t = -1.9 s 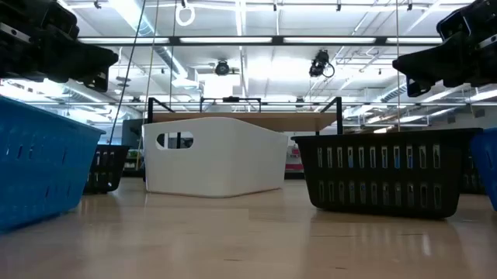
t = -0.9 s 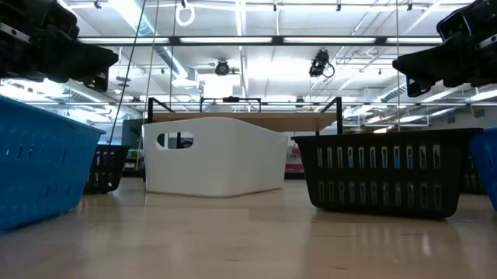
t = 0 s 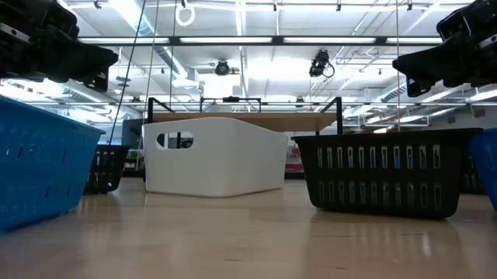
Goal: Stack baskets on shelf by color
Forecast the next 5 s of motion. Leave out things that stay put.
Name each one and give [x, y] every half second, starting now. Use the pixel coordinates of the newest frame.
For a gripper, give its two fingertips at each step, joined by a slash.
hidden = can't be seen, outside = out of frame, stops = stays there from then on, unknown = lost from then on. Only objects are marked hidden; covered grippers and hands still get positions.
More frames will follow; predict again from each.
robot's left gripper: [116, 59]/[111, 56] [116, 59]/[111, 56] [116, 27]/[112, 26] [111, 1]/outside outside outside [116, 1]/outside [131, 10]/outside outside outside outside
robot's right gripper: [395, 63]/[391, 66] [395, 63]/[391, 66] [395, 63]/[391, 66] [395, 63]/[391, 66] [401, 12]/[396, 17] [397, 6]/[394, 11] [381, 13]/[379, 28] [437, 56]/[428, 68] outside/[482, 66] outside outside

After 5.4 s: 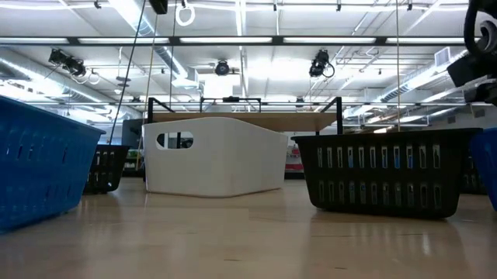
small white bin: hidden hidden hidden hidden [333, 58] [317, 71] [301, 84] [291, 91] [291, 91] [294, 92] [296, 93]
black slotted basket: [384, 173] [381, 172] [375, 172] [360, 172] [347, 172] stops
blue slotted basket: [491, 167] [489, 167] [486, 168] [479, 169] [473, 170] stops
robot's left gripper: outside outside outside outside outside outside [217, 2]/outside outside stops
robot's right gripper: outside outside [488, 56]/[488, 56] [355, 12]/[355, 12] [303, 40]/[303, 40] [286, 67]/[286, 67] [287, 86]/[287, 86] [295, 58]/[293, 63] [296, 67]/[294, 73] [310, 87]/[308, 91] [312, 85]/[310, 88]

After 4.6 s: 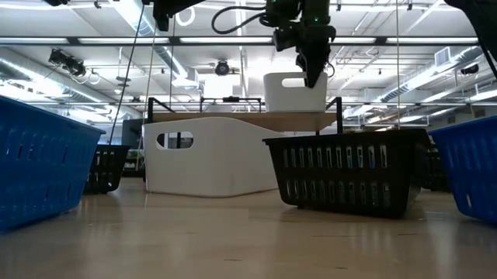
blue slotted basket: [371, 167] [371, 167] [371, 167] [371, 167] [371, 167] [371, 167] [368, 146] [298, 55] [242, 30] [241, 38] [236, 59]
robot's right gripper: [311, 88]/[308, 91] [310, 79]/[307, 83] [312, 49]/[315, 59] [341, 110]/[347, 114] [336, 153]/[343, 152] [356, 176]/[360, 173] [377, 143]/[377, 143] [300, 27]/[300, 28] [245, 11]/[245, 12] [239, 32]/[239, 33] [230, 59]/[230, 59]

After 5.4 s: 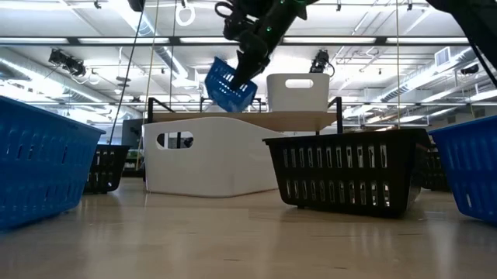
blue slotted basket: [231, 85] [232, 96] [233, 99] [233, 99] [233, 99] [236, 100] [238, 100] stops
robot's left gripper: outside outside outside [184, 32]/[191, 25] [178, 74]/[189, 75] [190, 109]/[199, 113] [203, 91]/[210, 95] [192, 104]/[201, 104] [198, 112]/[207, 112] [210, 109]/[218, 108] [216, 104]/[224, 103]
robot's right gripper: [230, 88]/[231, 88] [234, 90]/[234, 90] [236, 65]/[238, 69] [294, 9]/[294, 23] [294, 6]/[294, 17] [297, 17]/[296, 25] [300, 20]/[299, 28] [296, 27]/[296, 34] stops

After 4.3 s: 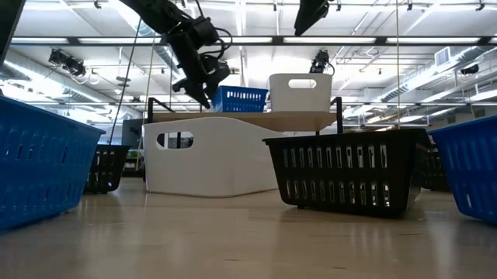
robot's left gripper: [210, 108]/[218, 107] [217, 104]/[225, 103] [199, 106]/[206, 105] [209, 115]/[216, 114] [215, 112]/[222, 112] [190, 103]/[194, 103] [156, 70]/[159, 64] [105, 83]/[104, 79] [86, 130]/[87, 125] [84, 142]/[86, 138] [76, 161]/[78, 156]
robot's right gripper: [296, 29]/[296, 35] [296, 30]/[296, 36] [300, 32]/[299, 38] [300, 34]/[300, 40] [300, 34]/[300, 40] [291, 32]/[292, 39] [292, 49]/[289, 58] [325, 87]/[317, 97] [351, 110]/[338, 120] [340, 112]/[330, 119] [344, 112]/[333, 120]

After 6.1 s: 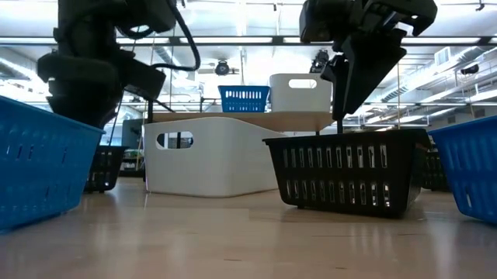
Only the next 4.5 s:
black slotted basket: [90, 169] [94, 143] [167, 69] [178, 80] [185, 94] [188, 100] [185, 100] stops
robot's left gripper: [88, 167]/[84, 168] [84, 139]/[83, 139] [172, 54]/[172, 54] [185, 72]/[184, 72] [189, 88]/[188, 88] [191, 94]/[191, 93] [185, 94]/[185, 93] [180, 92]/[179, 91] stops
robot's right gripper: [348, 113]/[338, 120] [335, 113]/[328, 117] [332, 114]/[325, 117] [330, 116]/[323, 118] [330, 115]/[323, 118] [331, 115]/[325, 118] stops

